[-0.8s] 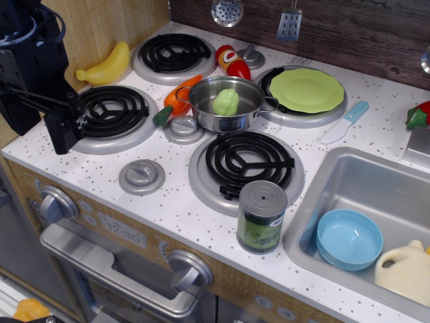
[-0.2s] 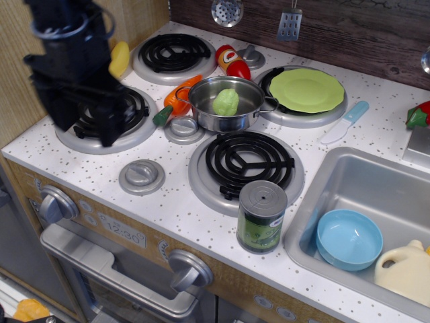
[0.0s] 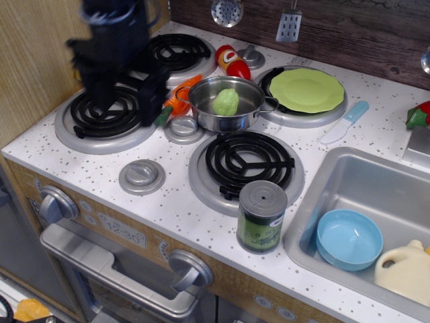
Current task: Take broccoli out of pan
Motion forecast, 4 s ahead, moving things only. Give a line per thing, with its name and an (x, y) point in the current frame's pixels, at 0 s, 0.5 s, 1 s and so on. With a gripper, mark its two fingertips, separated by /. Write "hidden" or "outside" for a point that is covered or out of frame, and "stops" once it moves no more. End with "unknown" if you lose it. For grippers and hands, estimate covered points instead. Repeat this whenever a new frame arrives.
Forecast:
green toy broccoli: (226, 102) (226, 102) (226, 102) (226, 102) (223, 103) (216, 100) (200, 100) (184, 106) (181, 123)
black robot gripper: (104, 108)/(147, 124) (165, 80)/(204, 95) (204, 77)/(239, 92) (213, 93)/(245, 107) (209, 105)/(240, 114) (202, 105)/(230, 114) (186, 105)/(215, 115) (170, 111)/(200, 122) (167, 127)/(197, 138)

